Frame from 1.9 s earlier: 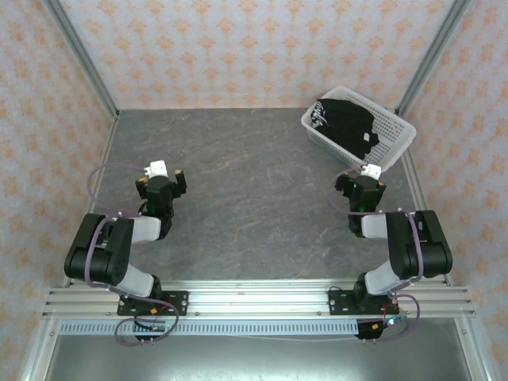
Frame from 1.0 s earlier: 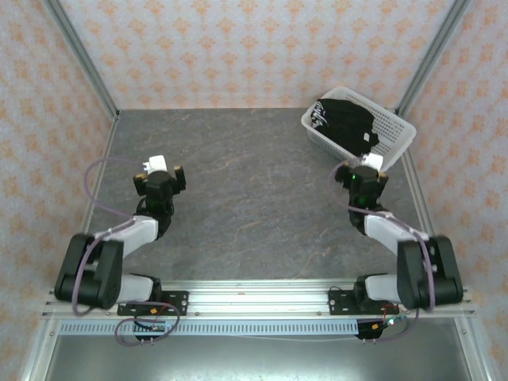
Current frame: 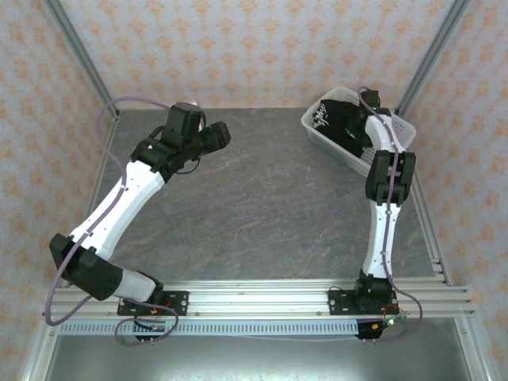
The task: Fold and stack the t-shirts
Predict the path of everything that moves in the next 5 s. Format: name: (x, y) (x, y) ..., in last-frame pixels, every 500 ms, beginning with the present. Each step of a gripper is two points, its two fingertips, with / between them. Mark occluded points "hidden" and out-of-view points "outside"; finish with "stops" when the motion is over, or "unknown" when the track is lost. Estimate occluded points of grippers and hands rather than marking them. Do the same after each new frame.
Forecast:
black t-shirt: (344, 127) (360, 87) (298, 142) (236, 192) (225, 194) (231, 187) (232, 183) stops
robot's left gripper: (204, 140)/(224, 132) (200, 143)/(213, 138) (181, 149)/(199, 143) (173, 188)/(194, 181) (189, 227)/(212, 221) (199, 199)/(199, 199) (169, 171)/(169, 171) (132, 181)/(149, 172) (162, 239)/(181, 231) (162, 239)/(175, 233) (169, 256)/(188, 249)
robot's right gripper: (351, 134)/(356, 139) (378, 77)/(378, 77) (327, 42)/(327, 42) (233, 173)/(253, 175) (274, 183)/(292, 188) (289, 187)/(289, 187) (318, 169)/(318, 169) (316, 172)/(326, 174) (295, 180)/(306, 185) (287, 193)/(297, 198) (287, 193)/(296, 198)

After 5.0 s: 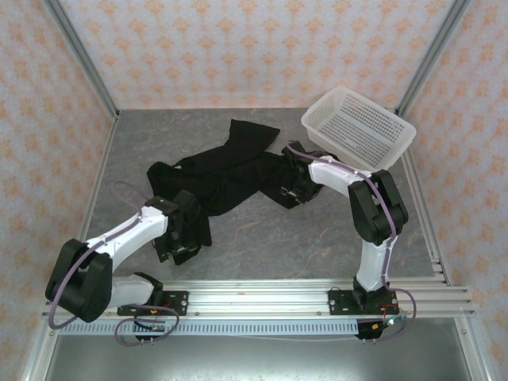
black t-shirt: (229, 181) (229, 181) (230, 178) (231, 176) (231, 175) (233, 169) (241, 165) (245, 162) (252, 157) (256, 154) (236, 158)
white plastic basket: (358, 131) (358, 131) (358, 131) (358, 131) (358, 131) (358, 131) (358, 131) (358, 131) (375, 130) (379, 130) (379, 130)
robot's left gripper: (169, 257)/(188, 249) (173, 252)/(173, 252) (145, 229)/(145, 229) (131, 224)/(131, 224) (132, 222)/(132, 222) (134, 213)/(134, 213) (134, 166)/(134, 166) (153, 184)/(153, 184) (166, 179)/(166, 179) (169, 175)/(169, 175) (107, 140)/(107, 140)
robot's right gripper: (286, 193)/(296, 198) (289, 192)/(298, 196) (300, 185)/(307, 189) (298, 161)/(305, 170) (293, 161)/(297, 170) (295, 159)/(295, 159) (300, 117)/(300, 117) (290, 133)/(290, 133) (322, 129)/(322, 129) (324, 120)/(324, 120) (333, 114)/(333, 114)

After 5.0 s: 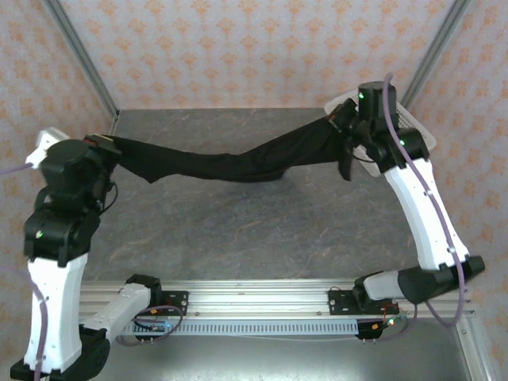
black t-shirt: (234, 159) (221, 197) (223, 156) (232, 167) (237, 179) (237, 179) (236, 176) (225, 155) (219, 179) (198, 115) (216, 116)
robot's left gripper: (102, 139)/(102, 139) (110, 113)/(110, 113) (59, 72)/(59, 72) (140, 209)/(140, 209) (144, 203)/(144, 203) (145, 202)/(145, 202) (145, 202)/(145, 202) (108, 146)/(108, 146) (50, 118)/(50, 118) (94, 66)/(94, 66) (48, 73)/(48, 73)
robot's right gripper: (335, 114)/(335, 114) (314, 127)/(314, 127) (322, 74)/(322, 74) (316, 174)/(327, 184) (320, 209)/(332, 219) (317, 225)/(328, 236) (318, 212)/(318, 212) (335, 124)/(335, 124) (349, 100)/(349, 100) (299, 66)/(299, 66) (347, 6)/(347, 6)

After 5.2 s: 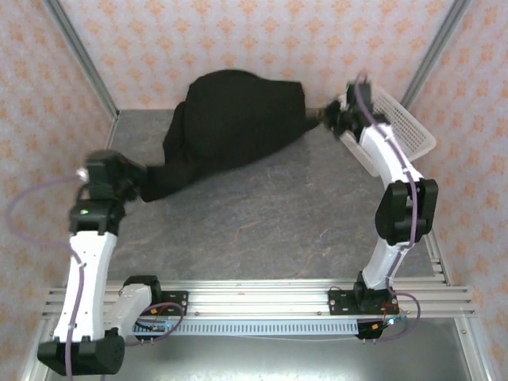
black t-shirt: (228, 129) (236, 152) (245, 179) (248, 187) (230, 184) (227, 191) (239, 196) (240, 196) (241, 185) (243, 180) (246, 190)
robot's left gripper: (137, 166)/(137, 166) (180, 227)/(180, 227) (175, 234)/(175, 234) (163, 237)/(163, 237) (120, 245)/(120, 245) (130, 255)/(130, 255) (141, 259)/(141, 259) (147, 244)/(147, 244) (154, 206)/(154, 206) (152, 188)/(152, 188) (136, 217)/(136, 217)
robot's right gripper: (320, 114)/(320, 114) (316, 192)/(316, 192) (348, 236)/(348, 236) (344, 241)/(344, 241) (307, 226)/(307, 226) (320, 233)/(320, 233) (344, 260)/(344, 260) (344, 256)/(344, 256) (348, 236)/(348, 236) (353, 233)/(353, 233) (350, 264)/(350, 264)

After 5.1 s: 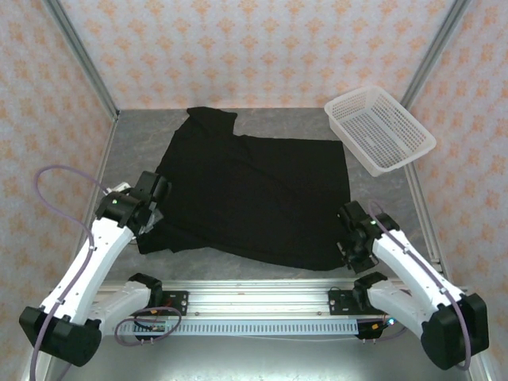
black t-shirt: (247, 192) (245, 183) (246, 182) (246, 181) (246, 178) (246, 177) (246, 177) (246, 177) (246, 177) (245, 179) (245, 185)
robot's left gripper: (137, 220)/(137, 220) (145, 194)/(145, 194) (162, 171)/(162, 171) (162, 167)/(162, 167) (158, 166)/(158, 166) (166, 155)/(166, 155) (159, 158)/(179, 155) (139, 225)/(153, 212) (153, 221)/(157, 217) (148, 221)/(148, 221) (134, 228)/(146, 217)
robot's right gripper: (348, 263)/(348, 263) (347, 244)/(347, 244) (346, 225)/(346, 225) (345, 216)/(345, 216) (347, 211)/(347, 211) (344, 208)/(344, 208) (343, 197)/(352, 210) (345, 220)/(358, 238) (341, 228)/(351, 241) (349, 225)/(349, 225) (347, 223)/(356, 234)

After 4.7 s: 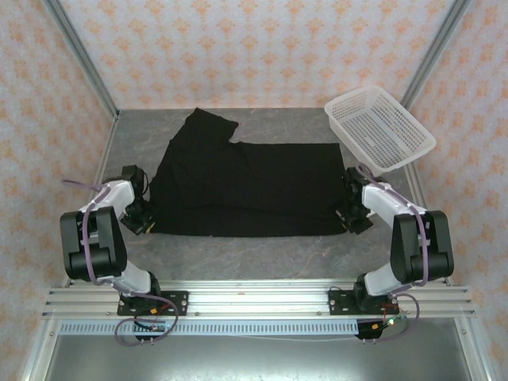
robot's left gripper: (147, 228)/(147, 228) (141, 213)/(152, 201) (179, 214)/(187, 204) (189, 204)/(189, 204) (208, 178)/(208, 178) (221, 177)/(221, 177) (206, 180)/(222, 174) (233, 214)/(246, 208) (232, 210)/(243, 205) (202, 200)/(210, 195) (167, 221)/(172, 215)
robot's right gripper: (350, 228)/(350, 228) (339, 207)/(351, 220) (302, 184)/(315, 198) (301, 185)/(313, 199) (303, 185)/(314, 199) (304, 187)/(315, 201) (329, 199)/(341, 219) (334, 205)/(342, 224) (340, 190)/(344, 200) (342, 187)/(346, 195) (321, 222)/(326, 227)

